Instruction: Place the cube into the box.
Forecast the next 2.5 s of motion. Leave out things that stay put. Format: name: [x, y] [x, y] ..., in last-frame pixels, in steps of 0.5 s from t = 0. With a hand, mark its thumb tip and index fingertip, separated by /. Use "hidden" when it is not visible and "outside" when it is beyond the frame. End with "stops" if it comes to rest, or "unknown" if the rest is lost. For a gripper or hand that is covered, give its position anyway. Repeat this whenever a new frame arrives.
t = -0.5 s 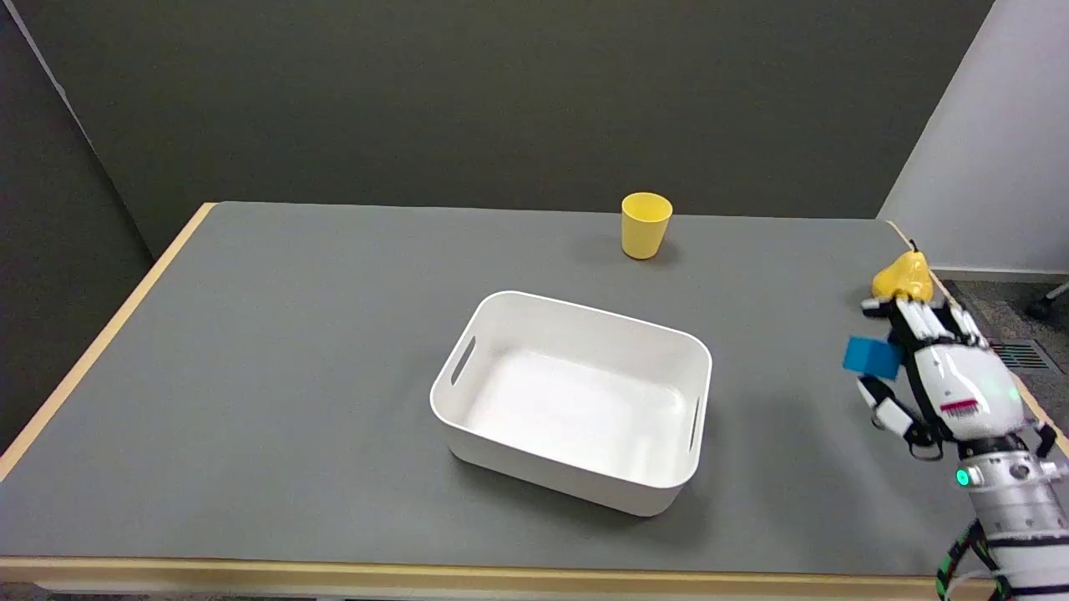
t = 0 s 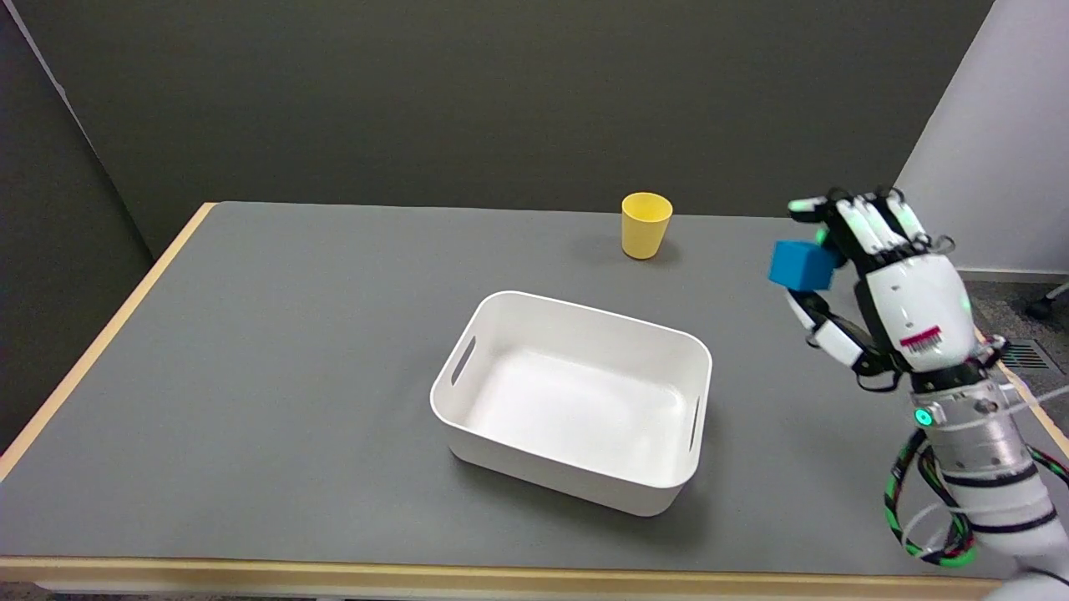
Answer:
blue cube: [802, 265] [703, 240] [620, 269] [620, 337] [620, 406] [620, 447]
five-fingered robot hand: [792, 292]/[792, 209] [697, 269]/[688, 180] [615, 297]/[600, 214] [610, 320]/[600, 219] [604, 342]/[601, 224] [601, 356]/[601, 227]

